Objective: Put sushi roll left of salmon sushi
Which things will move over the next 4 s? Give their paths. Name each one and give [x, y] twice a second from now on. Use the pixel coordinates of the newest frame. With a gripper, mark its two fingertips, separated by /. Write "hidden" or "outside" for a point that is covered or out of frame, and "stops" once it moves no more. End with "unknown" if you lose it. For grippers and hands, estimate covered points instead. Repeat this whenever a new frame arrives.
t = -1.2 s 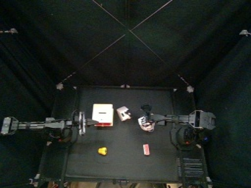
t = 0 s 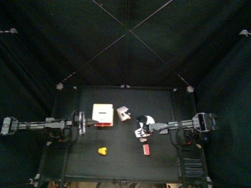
sushi roll: [144, 139] [140, 143] [136, 146] [132, 150] [131, 150] [130, 151] stops
robot's right gripper: [139, 135]/[145, 133] [136, 141]/[143, 139] [132, 145]/[138, 143] [127, 146]/[133, 144] [124, 143]/[131, 142] [124, 144]/[131, 143] [124, 147]/[131, 147] stops

